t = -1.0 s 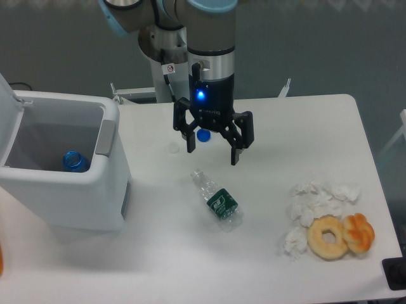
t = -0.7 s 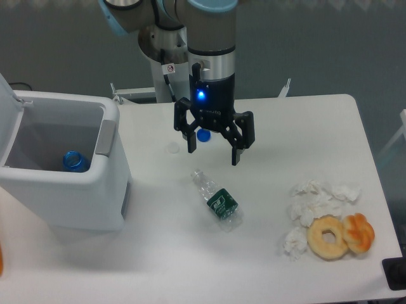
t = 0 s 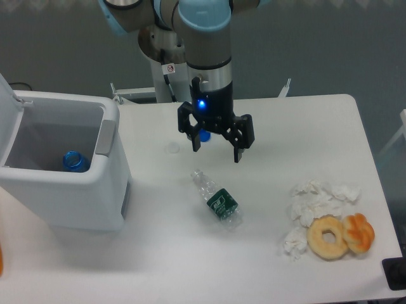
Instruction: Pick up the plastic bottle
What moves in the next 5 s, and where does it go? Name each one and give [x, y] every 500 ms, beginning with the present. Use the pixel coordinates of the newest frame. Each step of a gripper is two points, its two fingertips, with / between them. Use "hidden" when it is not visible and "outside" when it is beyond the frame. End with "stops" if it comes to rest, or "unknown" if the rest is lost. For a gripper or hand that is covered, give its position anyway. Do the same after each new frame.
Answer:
gripper: [238, 161]/[200, 150] [227, 156]/[191, 148] [225, 161]/[189, 156] [234, 175]/[198, 182] [239, 190]/[205, 200] [249, 202]/[216, 213] [250, 206]/[219, 220] [249, 207]/[219, 221] [251, 209]/[221, 223] [246, 212]/[216, 225] [244, 212]/[215, 224]

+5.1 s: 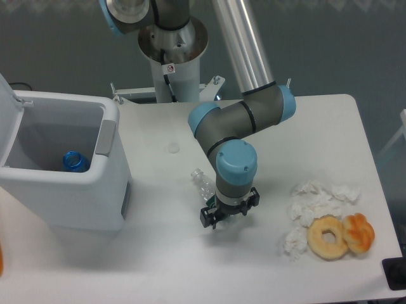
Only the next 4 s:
clear plastic bottle with green label: [215, 200] [215, 200] [214, 200] [213, 201] [218, 199] [216, 196] [207, 195] [201, 193] [198, 191]
gripper: [243, 212]/[215, 224] [238, 213]/[213, 224] [235, 214]/[213, 223] [232, 215]/[211, 223] [236, 215]/[213, 223] [234, 215]/[207, 219] [217, 219]/[189, 211] [197, 216]/[172, 205] [197, 215]/[172, 203]

